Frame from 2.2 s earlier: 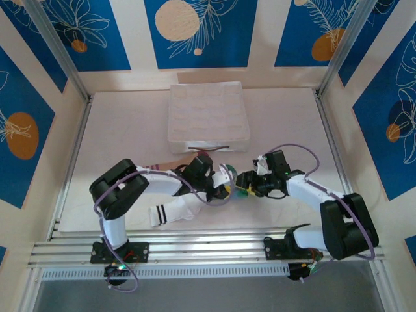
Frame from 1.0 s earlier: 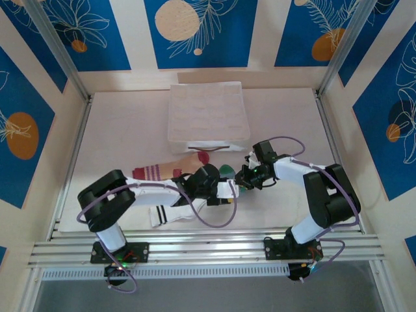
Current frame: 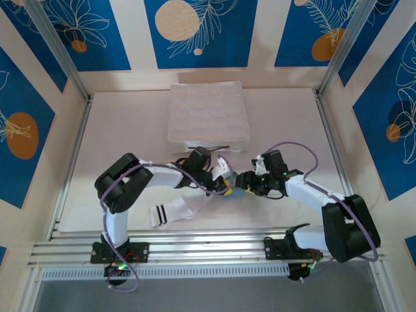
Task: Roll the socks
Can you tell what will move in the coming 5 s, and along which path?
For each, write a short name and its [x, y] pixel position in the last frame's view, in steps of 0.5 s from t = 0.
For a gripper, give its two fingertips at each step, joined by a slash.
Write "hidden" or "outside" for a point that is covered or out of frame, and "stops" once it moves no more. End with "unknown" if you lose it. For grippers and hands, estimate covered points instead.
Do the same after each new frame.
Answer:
robot's left gripper: [231, 191]/[231, 191] [228, 186]/[230, 189] [231, 191]/[231, 204] [231, 188]/[231, 193] [231, 189]/[231, 190] [231, 187]/[232, 188] [223, 188]/[225, 199] [228, 186]/[228, 200] [228, 188]/[228, 188] [228, 183]/[228, 183] [228, 182]/[228, 182]
robot's right gripper: [235, 184]/[245, 188] [235, 183]/[237, 184] [235, 184]/[238, 184] [235, 183]/[238, 185] [236, 181]/[246, 185] [234, 183]/[242, 186] [234, 183]/[236, 184] [233, 183]/[235, 184] [236, 178]/[246, 181] [234, 183]/[244, 185] [235, 172]/[246, 172]

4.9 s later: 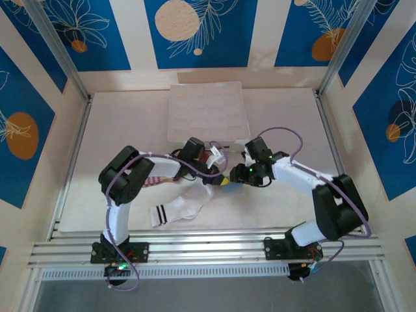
blue and green sock: [231, 184] hidden hidden hidden hidden [226, 168] [224, 170] [222, 171] [222, 170] [222, 167] [222, 161]
robot's left gripper: [227, 182]/[227, 182] [229, 182]/[229, 182] [228, 187]/[228, 187] [228, 187]/[228, 187] [223, 184]/[225, 185] [214, 155]/[215, 163] [214, 158]/[214, 172] [218, 166]/[215, 179] [220, 165]/[215, 180] [222, 164]/[216, 178] [217, 172]/[217, 172]
robot's right gripper: [232, 179]/[242, 181] [233, 187]/[246, 172] [232, 195]/[236, 175] [231, 200]/[232, 182] [227, 188]/[227, 186] [232, 181]/[234, 177] [222, 173]/[223, 170] [219, 174]/[220, 171] [220, 171]/[221, 168] [220, 172]/[220, 169] [219, 173]/[219, 171]

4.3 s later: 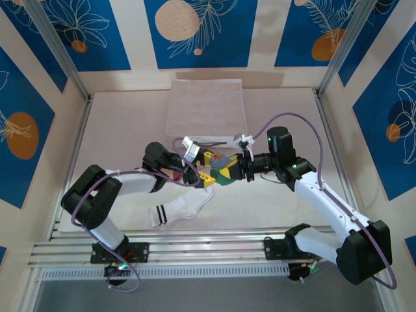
blue and green sock: [222, 169] [222, 163] [222, 156] [223, 147] [230, 121] [234, 105] [233, 113] [234, 115] [235, 117] [237, 119] [236, 122]
robot's left gripper: [221, 165]/[215, 180] [219, 171]/[218, 173] [218, 167]/[218, 167] [220, 149]/[220, 149] [229, 110]/[229, 111] [234, 105]/[234, 105] [232, 114]/[232, 114] [232, 117]/[232, 117] [233, 121]/[233, 121] [234, 123]/[234, 124] [233, 126]/[233, 126]
robot's right gripper: [221, 170]/[221, 167] [220, 174]/[220, 171] [221, 173]/[222, 163] [249, 132]/[262, 134] [245, 127]/[256, 131] [242, 130]/[249, 133] stops

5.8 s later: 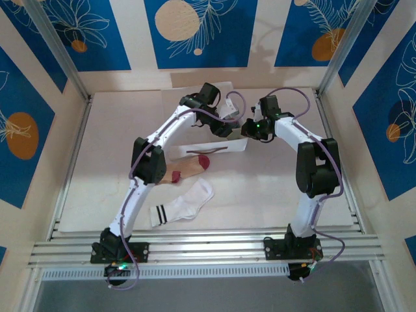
blue and green sock: [232, 126] [242, 123] [248, 122] stops
white sock with black stripes: [184, 205] [184, 205] [184, 205] [184, 205] [202, 192] [207, 188] [208, 188] [210, 188] [215, 187] [218, 186] [219, 186]
white fabric organizer box: [202, 120] [214, 117] [220, 114] stops
robot's left gripper: [226, 125]/[230, 133] [220, 101]/[225, 111] [188, 129]/[195, 137] [143, 165]/[153, 168] [143, 178]/[152, 179] [143, 183]/[153, 183] [136, 185]/[147, 183] [141, 185]/[151, 184] [179, 187]/[184, 192] [196, 198]/[197, 211] [202, 204]/[202, 204]
robot's right gripper: [243, 133]/[246, 134] [254, 130]/[257, 131] [253, 125]/[263, 128] [209, 175]/[218, 173] [203, 188]/[209, 186] [201, 181]/[209, 176] [180, 209]/[188, 200] [184, 209]/[187, 207] [206, 207]/[207, 206] stops

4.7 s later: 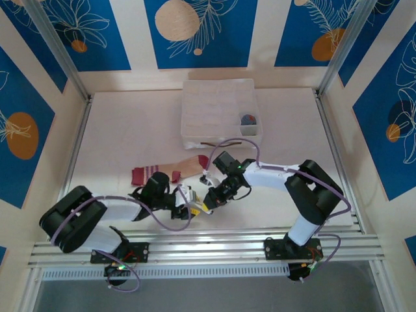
white sock with black stripes: [218, 187] [220, 186] [223, 186] [226, 185] [229, 186] [230, 186] [230, 187] [228, 190] stops
robot's left gripper: [198, 200]/[199, 211] [203, 204]/[203, 204] [207, 200]/[207, 200] [208, 192]/[208, 201] [213, 198]/[212, 208] [219, 200]/[217, 208] [217, 204]/[217, 204] [216, 212]/[216, 212] [220, 215]/[219, 215] [222, 213]/[222, 213] [224, 208]/[224, 208]
robot's right gripper: [205, 208]/[206, 208] [205, 208]/[211, 206] [214, 204]/[217, 203] [222, 200]/[223, 200] [225, 202]/[226, 202] [226, 205]/[227, 205] [228, 190]/[235, 193] [224, 182]/[228, 183] [225, 186]/[233, 187] [233, 200]/[239, 201] [228, 208]/[235, 208]

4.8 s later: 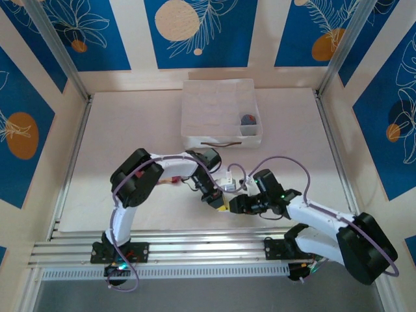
robot's left gripper: [224, 209]/[224, 209] [223, 206]/[223, 207] [217, 199]/[218, 206] [219, 195]/[219, 208] [220, 201]/[220, 201] [222, 203]/[222, 203] [221, 200]/[221, 200] [220, 198]/[221, 201] [217, 201]/[217, 209] [223, 199]/[223, 209] [227, 203]/[227, 203]
robot's right gripper: [228, 208]/[235, 208] [230, 205]/[232, 205] [230, 200]/[230, 200] [228, 200]/[229, 200] [227, 199]/[230, 199] [225, 191]/[230, 192] [226, 196]/[231, 198] [230, 199]/[230, 199] [230, 198]/[230, 198] [229, 198]/[230, 198] [232, 197]/[238, 198]

